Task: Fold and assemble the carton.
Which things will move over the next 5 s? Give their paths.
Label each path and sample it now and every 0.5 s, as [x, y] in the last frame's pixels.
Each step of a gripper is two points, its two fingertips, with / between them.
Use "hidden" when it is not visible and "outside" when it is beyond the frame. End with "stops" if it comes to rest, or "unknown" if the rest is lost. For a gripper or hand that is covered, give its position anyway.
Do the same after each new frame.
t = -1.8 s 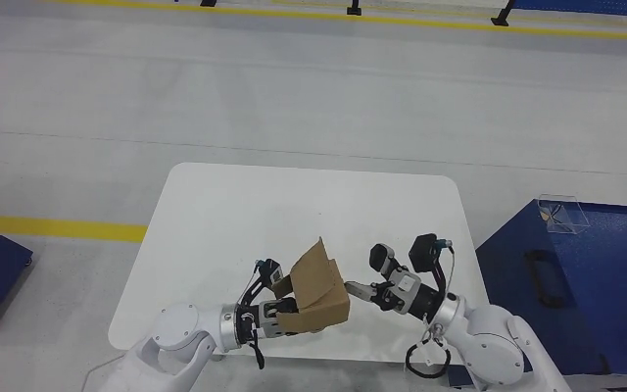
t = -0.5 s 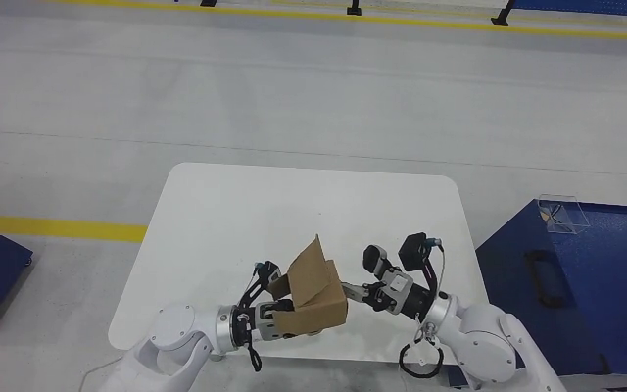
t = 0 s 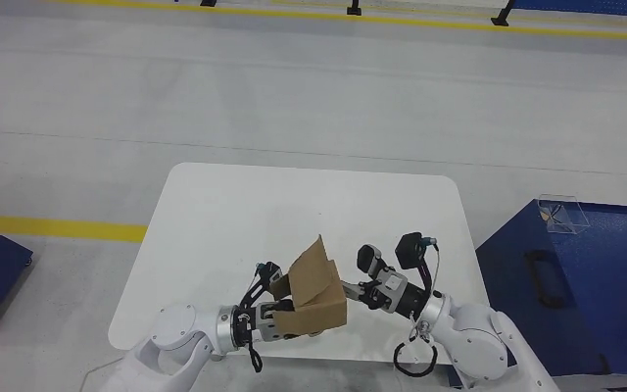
brown cardboard carton: [312, 291] [309, 287] [308, 286] [308, 284] [287, 266] [278, 272] [286, 285] [292, 288] stops
robot's left gripper: [329, 311]/[329, 311] [325, 306]/[325, 306] [327, 305]/[327, 305] [326, 302]/[326, 302] [311, 255]/[311, 255] [298, 296]/[297, 296] [313, 308]/[300, 295] [347, 313]/[306, 257] [340, 307]/[305, 242] [333, 303]/[299, 240] [247, 324]/[278, 278]
robot's right gripper: [332, 287]/[360, 252] [345, 287]/[371, 256] [332, 287]/[357, 256] [370, 255]/[384, 241] [383, 260]/[396, 249] [384, 262]/[395, 253] [386, 264]/[396, 254] [386, 265]/[393, 257] [377, 264]/[386, 256] [377, 262]/[387, 254] [321, 271]/[366, 259]

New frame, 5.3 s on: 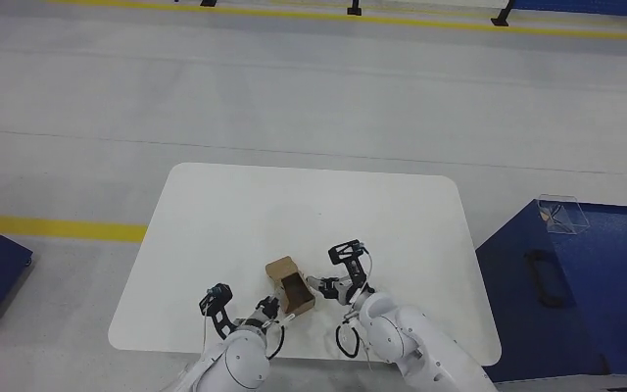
brown cardboard carton: [292, 288] [292, 288] [292, 288] [290, 285] [288, 281] [288, 281] [288, 280] [289, 278] stops
robot's left gripper: [244, 326]/[282, 287] [251, 321]/[291, 285] [248, 304]/[279, 261] [268, 301]/[295, 255] [274, 303]/[300, 256] [259, 290]/[260, 247] [258, 276]/[256, 255] [257, 270]/[244, 242] [260, 262]/[244, 238] [253, 262]/[245, 233] [260, 256]/[264, 242]
robot's right gripper: [306, 279]/[352, 263] [299, 280]/[345, 263] [309, 287]/[352, 264] [313, 298]/[356, 275] [318, 264]/[362, 258] [318, 262]/[362, 256] [311, 262]/[356, 253] [309, 260]/[354, 251] [305, 259]/[350, 250] [315, 253]/[362, 246] [318, 257]/[364, 250]

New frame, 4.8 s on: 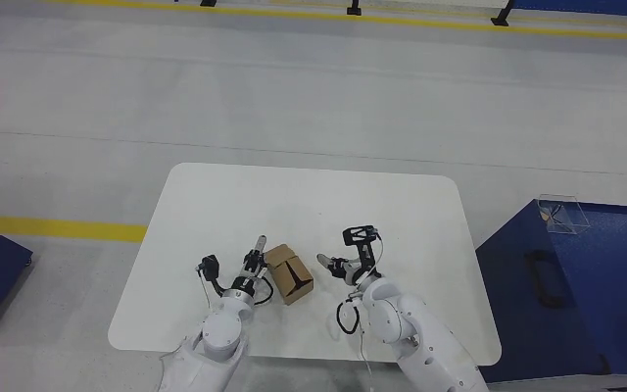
brown cardboard carton: [290, 274] [291, 274] [294, 277] [298, 274] [307, 272] [308, 284] [298, 293] [295, 293] stops
robot's left gripper: [258, 260]/[263, 236] [262, 256]/[266, 245] [271, 249]/[271, 249] [274, 249]/[275, 248] [277, 262]/[277, 262] [285, 269]/[284, 269] [265, 304]/[264, 303] [272, 307]/[254, 297] [262, 310]/[237, 294] [258, 302]/[242, 294] [252, 298]/[242, 289]
robot's right gripper: [317, 256]/[363, 249] [319, 259]/[365, 252] [320, 260]/[365, 254] [331, 251]/[377, 248] [360, 242]/[404, 242] [360, 243]/[404, 243] [353, 244]/[396, 242] stops

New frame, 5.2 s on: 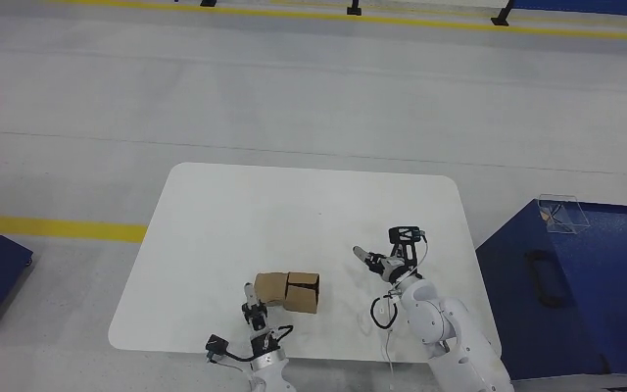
brown cardboard carton: [290, 292] [288, 283] [302, 288] [302, 288] [303, 288] [307, 289] [324, 291] stops
robot's left gripper: [251, 298]/[247, 285] [251, 280]/[253, 282] [271, 286]/[277, 298] [287, 298]/[300, 313] [262, 270]/[294, 273] [282, 268]/[309, 265] [289, 277]/[315, 268] [287, 275]/[313, 253] [283, 293]/[325, 271] [272, 294]/[306, 269] [294, 297]/[315, 285]
robot's right gripper: [353, 249]/[396, 247] [353, 249]/[396, 247] [353, 249]/[395, 247] [353, 249]/[396, 247] [350, 256]/[394, 250] [350, 262]/[393, 254] [351, 259]/[394, 253] [357, 257]/[401, 253] [364, 257]/[408, 254] [362, 259]/[407, 256] [355, 269]/[400, 263]

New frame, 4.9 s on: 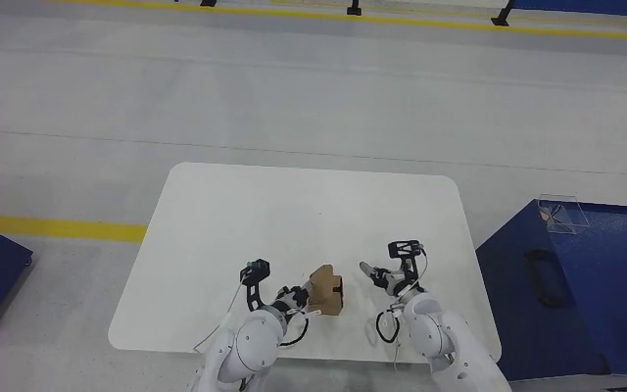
robot's left gripper: [292, 295]/[313, 283] [288, 308]/[322, 289] [297, 307]/[329, 289] [304, 305]/[331, 288] [302, 306]/[332, 287] [298, 308]/[333, 286] [300, 300]/[318, 283] [307, 299]/[321, 285] [311, 296]/[323, 285] stops
robot's right gripper: [359, 264]/[404, 261] [344, 277]/[390, 267] [337, 278]/[382, 266] [348, 270]/[393, 261] [349, 268]/[395, 260] [349, 268]/[395, 260] [345, 269]/[394, 264] [339, 270]/[388, 264] [333, 271]/[380, 265] [337, 270]/[384, 264] [339, 263]/[386, 259]

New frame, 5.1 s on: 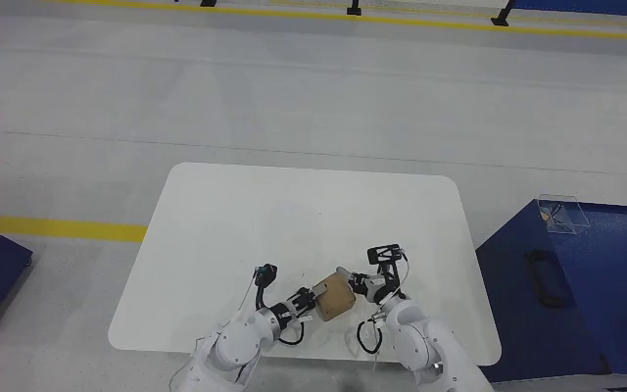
brown cardboard carton: [334, 296] [335, 294] [336, 292] [336, 292] [337, 290] [334, 284] [312, 275] [302, 276] stops
robot's left gripper: [311, 296]/[325, 285] [298, 289]/[322, 282] [292, 274]/[326, 287] [309, 269]/[342, 319] [324, 272]/[345, 303] [317, 267]/[336, 280] [282, 271]/[305, 262] [272, 247]/[312, 268] [310, 271]/[311, 271] stops
robot's right gripper: [336, 270]/[382, 261] [336, 273]/[383, 265] [362, 253]/[409, 254] [386, 241]/[431, 252] stops

